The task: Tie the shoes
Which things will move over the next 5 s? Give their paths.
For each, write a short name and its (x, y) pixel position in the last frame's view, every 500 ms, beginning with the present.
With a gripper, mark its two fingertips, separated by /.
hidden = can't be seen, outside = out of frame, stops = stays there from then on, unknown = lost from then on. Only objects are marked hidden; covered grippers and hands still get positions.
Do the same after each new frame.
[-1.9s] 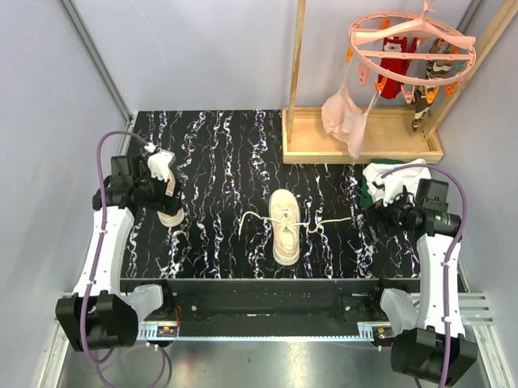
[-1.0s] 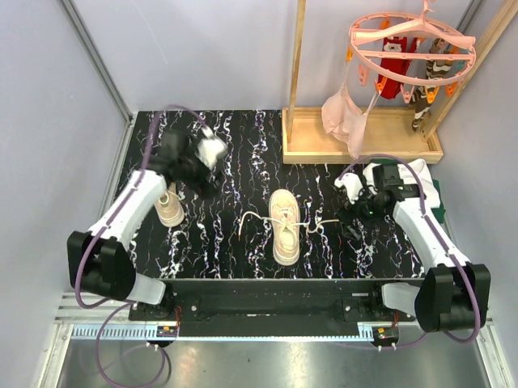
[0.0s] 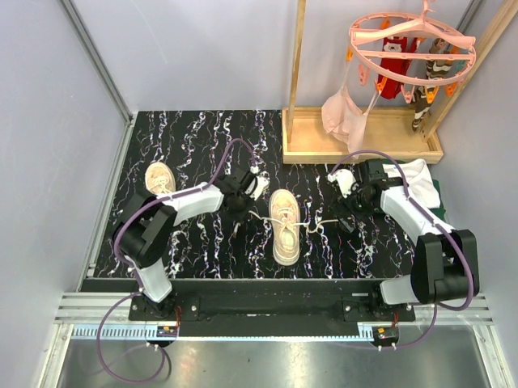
robot's left gripper: (241, 218)/(242, 220) (245, 225)/(245, 225) (245, 226)/(245, 226) (238, 213)/(238, 213) (226, 228)/(226, 228) (225, 250)/(225, 250) (234, 247)/(234, 247) (243, 181)/(243, 181) (242, 194)/(242, 194) (241, 198)/(241, 198) (241, 204)/(241, 204)
robot's right gripper: (342, 229)/(360, 213) (335, 231)/(349, 216) (336, 217)/(336, 217) (323, 196)/(323, 196) (275, 192)/(275, 192) (247, 202)/(247, 202) (245, 207)/(255, 199) (284, 190)/(294, 181) (292, 212)/(298, 207) (253, 227)/(256, 219) (235, 235)/(238, 225)

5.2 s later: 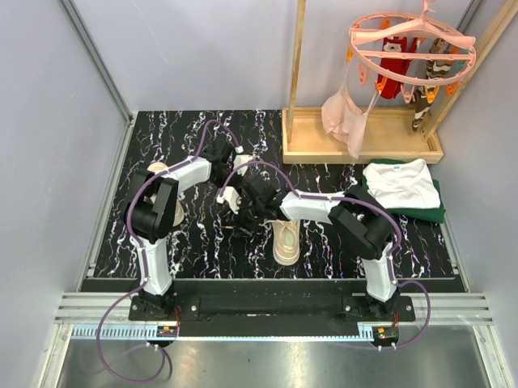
robot's left gripper: (241, 204)/(241, 204) (240, 205)/(240, 205) (240, 206)/(240, 206) (240, 206)/(240, 206) (240, 206)/(240, 206) (240, 206)/(240, 206) (240, 206)/(240, 206) (240, 206)/(240, 206) (240, 207)/(240, 207) (241, 202)/(241, 202) (229, 223)/(229, 223)
robot's right gripper: (235, 237)/(238, 227) (234, 229)/(234, 228) (244, 238)/(244, 234) (243, 237)/(245, 230) (238, 241)/(239, 232) (241, 246)/(242, 233) (242, 246)/(243, 234) (240, 252)/(240, 241) (241, 247)/(241, 247) (256, 213)/(256, 213) (296, 232)/(296, 232)

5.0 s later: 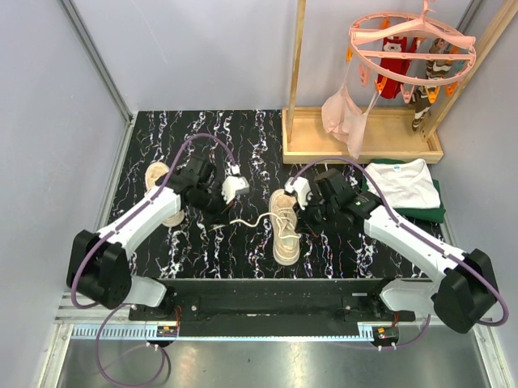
robot's left gripper: (229, 223)/(229, 223) (222, 236)/(222, 236) (227, 233)/(228, 238) (235, 216)/(238, 224) (262, 207)/(266, 211) (278, 212)/(280, 215) (283, 219)/(284, 220) (284, 219)/(284, 219) (285, 217)/(285, 217) stops

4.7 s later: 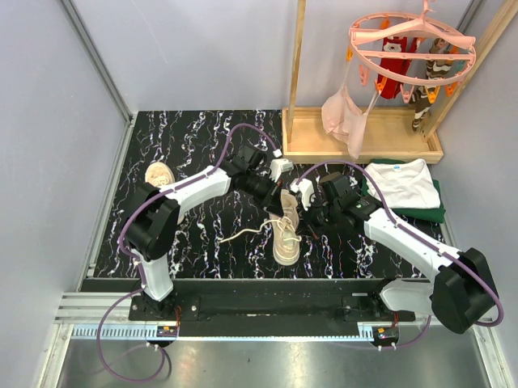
robot's left gripper: (284, 215)/(284, 215) (284, 215)/(284, 215) (284, 215)/(284, 215) (277, 219)/(278, 220) (265, 203)/(272, 206) (273, 208)/(280, 210) (279, 212)/(284, 212) (282, 216)/(284, 216) (278, 208)/(278, 208) (274, 204)/(274, 204) (273, 207)/(273, 207)
robot's right gripper: (297, 234)/(297, 234) (293, 232)/(293, 232) (289, 226)/(289, 226) (286, 225)/(286, 225) (284, 226)/(284, 226) (284, 226)/(284, 226) (284, 226)/(284, 226) (284, 226)/(284, 226) (282, 225)/(288, 215) (256, 237)/(260, 216) (237, 250)/(237, 233)

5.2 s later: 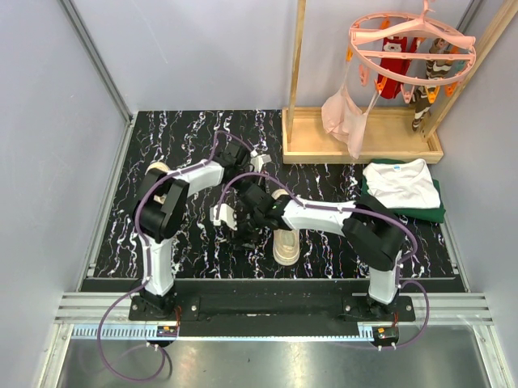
robot's left gripper: (271, 209)/(271, 209) (269, 209)/(269, 209) (269, 210)/(269, 210) (269, 210)/(269, 210) (268, 197)/(268, 197) (253, 191)/(253, 191) (234, 193)/(234, 193) (212, 191)/(212, 191) (206, 194)/(206, 194) (197, 192)/(197, 192) (200, 195)/(200, 195)
robot's right gripper: (236, 250)/(235, 233) (236, 253)/(233, 233) (233, 243)/(232, 237) (243, 242)/(243, 242) (271, 217)/(271, 217) (331, 215)/(331, 215) (351, 232)/(351, 232) (355, 230)/(355, 230) stops

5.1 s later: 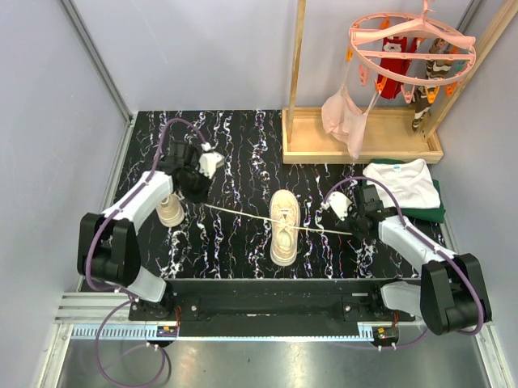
robot's left gripper: (207, 201)/(207, 201) (212, 210)/(220, 214) (198, 168)/(217, 186) (241, 204)/(244, 222) (256, 217)/(258, 221) (263, 220)/(264, 221) (270, 215)/(270, 215) (278, 211)/(278, 211) stops
robot's right gripper: (355, 231)/(355, 231) (342, 229)/(351, 217) (334, 205)/(355, 185) (324, 220)/(339, 198) (324, 232)/(336, 216) (325, 233)/(337, 218) (325, 234)/(337, 219) (328, 236)/(337, 225) (337, 244)/(347, 231) (342, 237)/(342, 237) (311, 183)/(311, 183)

